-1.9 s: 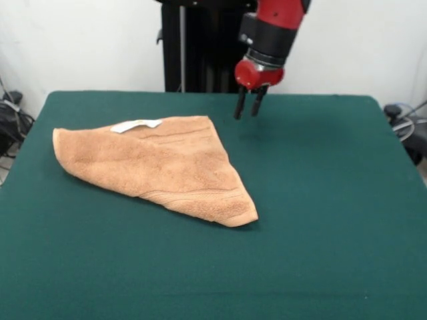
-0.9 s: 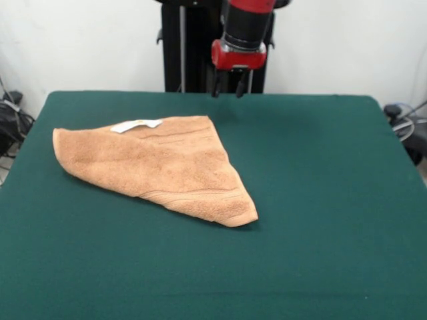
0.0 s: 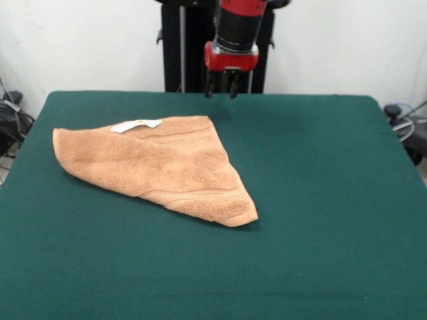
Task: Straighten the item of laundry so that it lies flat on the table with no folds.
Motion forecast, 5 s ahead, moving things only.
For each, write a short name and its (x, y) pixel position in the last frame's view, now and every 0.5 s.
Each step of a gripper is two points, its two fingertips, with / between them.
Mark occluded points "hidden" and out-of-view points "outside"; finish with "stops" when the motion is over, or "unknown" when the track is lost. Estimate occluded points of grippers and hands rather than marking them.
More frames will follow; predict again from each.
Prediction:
gripper: (231, 96)/(213, 97) (225, 96)/(208, 96) (227, 96)/(210, 97) (229, 98)/(212, 100) (229, 99)/(212, 100) (227, 99)/(211, 100) (230, 90)/(213, 91) (232, 84)/(215, 85) (231, 91)/(214, 93) (234, 104)/(217, 107) (231, 108)/(214, 110)

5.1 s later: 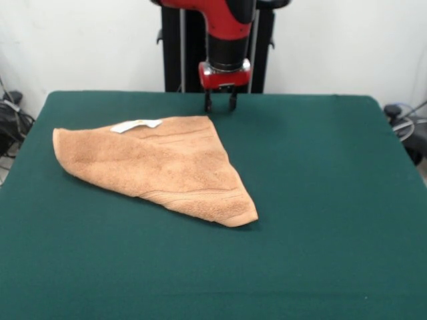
gripper: (231, 108)/(214, 110) (229, 108)/(212, 110) (229, 108)/(212, 111) (230, 108)/(213, 111) (231, 108)/(214, 112) (232, 108)/(214, 112) (229, 108)/(211, 111) (223, 109)/(205, 112) (216, 112)/(198, 114) (216, 113)/(198, 115) (221, 116)/(204, 119)

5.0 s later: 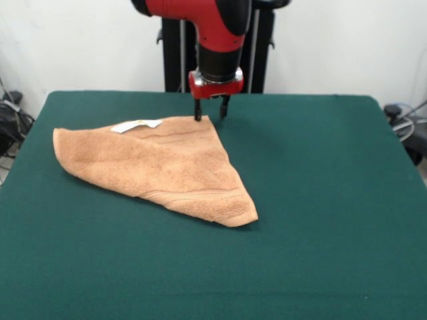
gripper: (221, 116)/(204, 119) (221, 117)/(204, 120) (221, 118)/(203, 121) (221, 118)/(204, 121) (221, 118)/(204, 120) (220, 118)/(204, 120) (220, 118)/(204, 120) (214, 118)/(214, 118) (214, 118)/(214, 118) (216, 118)/(216, 118) (232, 112)/(232, 112)

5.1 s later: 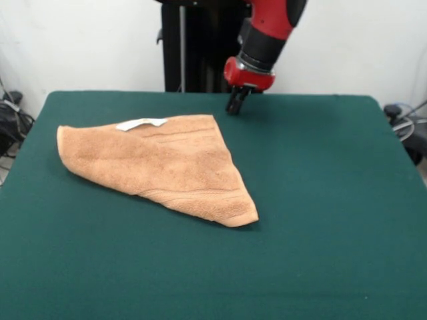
gripper: (232, 111)/(232, 111) (229, 104)/(229, 104) (224, 104)/(224, 104) (225, 104)/(225, 104) (225, 104)/(225, 104) (225, 104)/(225, 104) (227, 104)/(227, 104) (243, 90)/(243, 90) (258, 74)/(258, 74) stops

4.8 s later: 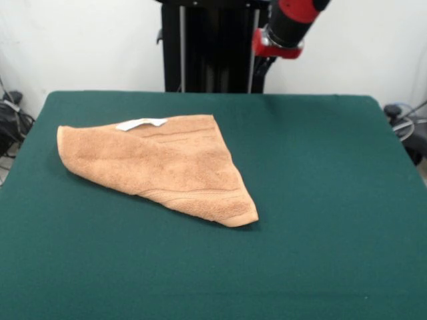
gripper: (259, 75)/(259, 75) (260, 74)/(260, 74) (260, 74)/(260, 74) (259, 74)/(259, 74) (269, 73)/(258, 73) (276, 72)/(262, 72) (273, 73)/(258, 73) (266, 76)/(250, 75) (269, 76)/(253, 75) stops

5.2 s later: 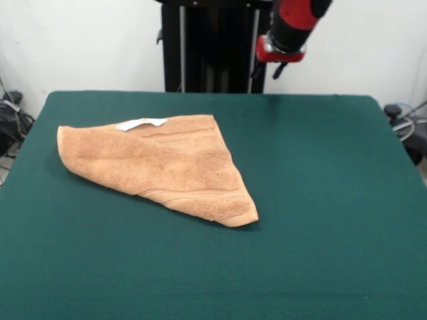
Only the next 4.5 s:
gripper: (273, 78)/(258, 78) (278, 84)/(263, 85) (276, 91)/(261, 93) (276, 93)/(261, 95) (276, 93)/(261, 95) (277, 93)/(262, 95) (287, 97)/(272, 99) (296, 90)/(279, 92) (296, 86)/(279, 88) (296, 87)/(279, 89)

